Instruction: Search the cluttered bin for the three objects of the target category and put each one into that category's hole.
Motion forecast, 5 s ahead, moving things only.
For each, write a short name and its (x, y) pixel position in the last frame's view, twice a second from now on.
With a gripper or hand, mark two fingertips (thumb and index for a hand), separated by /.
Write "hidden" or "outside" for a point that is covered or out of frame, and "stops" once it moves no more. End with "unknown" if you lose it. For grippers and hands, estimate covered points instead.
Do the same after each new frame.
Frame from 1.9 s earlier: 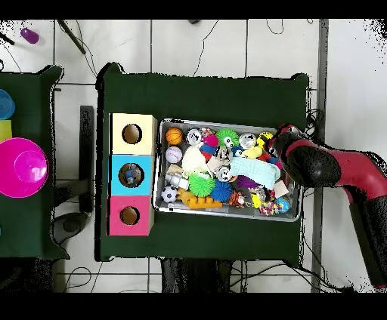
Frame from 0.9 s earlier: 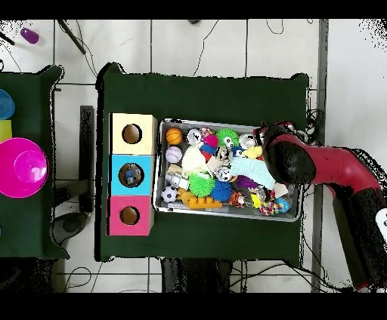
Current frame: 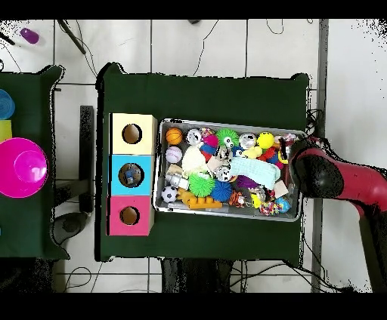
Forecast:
multicolored rope ball: (285, 140) (287, 141) (287, 141) (288, 141) (286, 141) (283, 140) (282, 140) (282, 140) (281, 140) (279, 139) (277, 135)
gripper: (287, 138)/(300, 136) (285, 144)/(297, 141) (272, 144)/(284, 141) (284, 146)/(296, 145) (283, 147)/(294, 145) (281, 146)/(284, 145) (282, 145)/(282, 145) (280, 145)/(286, 144) (278, 145)/(289, 143) (276, 144)/(287, 141) (272, 139)/(283, 135)

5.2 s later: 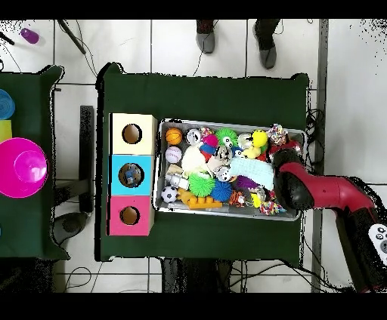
multicolored rope ball: (276, 133) (277, 129) (277, 129) (279, 135) (284, 142) stops
human hand: outside outside outside (333, 153)/(329, 161) (313, 166)/(311, 175) (336, 40)/(337, 48) outside outside outside outside outside
gripper: (273, 138)/(285, 134) (273, 134)/(285, 129) (273, 132)/(285, 128) (275, 140)/(288, 136) (280, 149)/(293, 146) (269, 154)/(282, 150) (278, 169)/(291, 166) (283, 183)/(296, 181) (262, 184)/(275, 182) (255, 172)/(269, 171) (264, 174)/(277, 175)

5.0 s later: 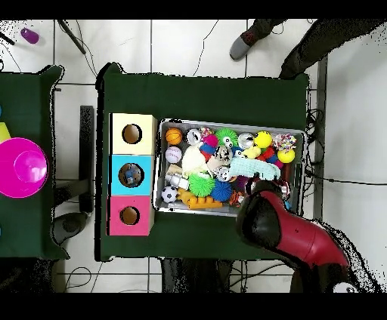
light blue cloth: (255, 171) (255, 171) (255, 171) (255, 171) (254, 171) (253, 174) (254, 176) (258, 177) (267, 178) (276, 177) (283, 177)
gripper: (264, 174)/(277, 175) (262, 173)/(274, 175) (258, 166)/(271, 169) (260, 158)/(272, 162) (255, 167)/(266, 172) (248, 171)/(259, 176) (254, 178)/(254, 178) (255, 182)/(255, 182) (273, 183)/(273, 183) (294, 175)/(294, 175) (300, 176)/(300, 176)

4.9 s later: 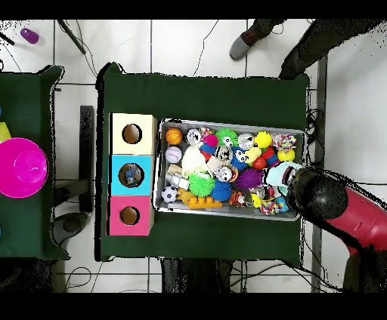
light blue cloth: (282, 177) (287, 177) (281, 188) (290, 190) (307, 182) (318, 171) (320, 172) (313, 167) (297, 150) (287, 145) (278, 150)
human hand: outside outside (311, 73)/(310, 79) (307, 79)/(307, 85) (319, 71)/(316, 86) outside outside outside outside outside outside
gripper: (300, 175)/(300, 175) (304, 174)/(304, 174) (298, 182)/(298, 182) (306, 191)/(306, 191) (327, 178)/(327, 178) (340, 168)/(340, 168) (342, 168)/(342, 168) (336, 166)/(336, 166) (318, 146)/(318, 146) (303, 149)/(303, 149) (295, 153)/(295, 153)

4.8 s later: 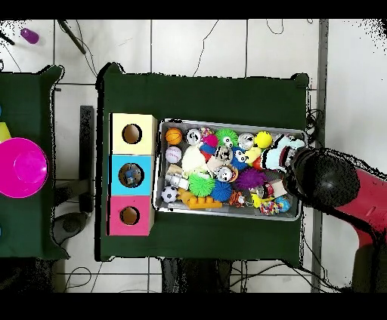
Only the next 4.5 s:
light blue cloth: (280, 152) (276, 148) (265, 151) stops
gripper: (298, 153)/(298, 153) (293, 150)/(293, 150) (286, 149)/(301, 152) (280, 158)/(294, 161) (269, 162)/(284, 163) (245, 161)/(259, 163) (247, 137)/(261, 142) (251, 139)/(264, 146) (241, 138)/(250, 148) (257, 141)/(264, 153)

